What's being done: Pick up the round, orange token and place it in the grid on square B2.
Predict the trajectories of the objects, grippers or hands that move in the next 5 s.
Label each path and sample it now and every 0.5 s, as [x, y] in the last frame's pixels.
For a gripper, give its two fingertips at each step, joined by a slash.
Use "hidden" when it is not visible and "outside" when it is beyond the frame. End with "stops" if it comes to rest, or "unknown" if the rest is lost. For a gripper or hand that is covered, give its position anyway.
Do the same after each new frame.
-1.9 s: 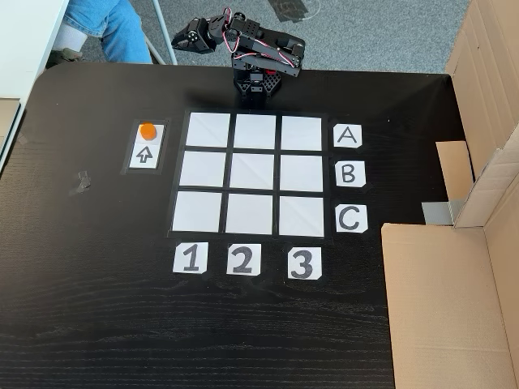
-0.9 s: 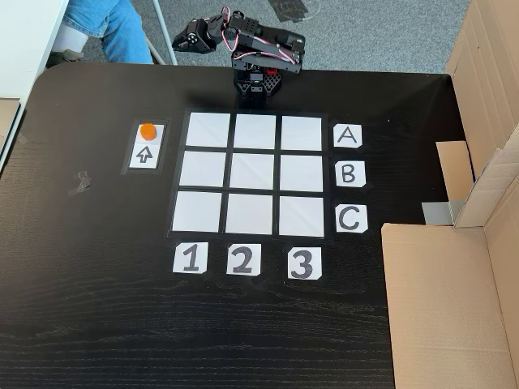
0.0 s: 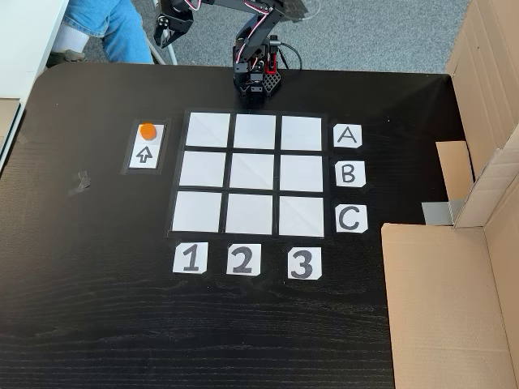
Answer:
round orange token: [148, 131] [148, 131] [148, 131] [148, 131] [148, 131] [148, 131] [148, 131] [145, 124] [146, 108] [193, 107] [232, 125]
gripper: [161, 47]/[161, 47] [150, 63]/[122, 62] [149, 83]/[111, 91] [158, 104]/[124, 121] [155, 116]/[123, 136] [158, 126]/[128, 147] [156, 129]/[131, 148] [156, 131]/[149, 136] [151, 110]/[144, 113] [198, 111]/[195, 113] [239, 128]/[239, 133]

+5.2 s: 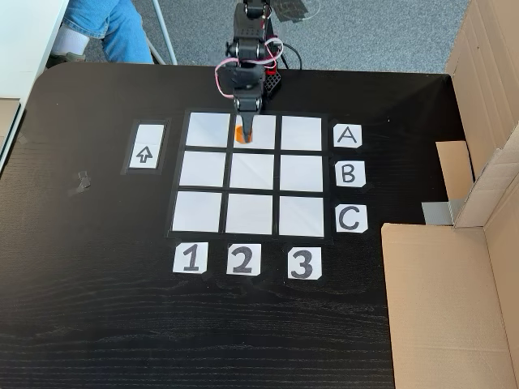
round orange token: [243, 134] [244, 144] [246, 156] [247, 164] stops
gripper: [247, 134]/[247, 140] [249, 143]/[248, 150] [250, 152]/[249, 160] [251, 161]/[250, 169] [253, 160]/[252, 169] [250, 148]/[246, 183] [203, 111]/[180, 116] [160, 51]/[159, 50] [171, 47]/[170, 47] stops

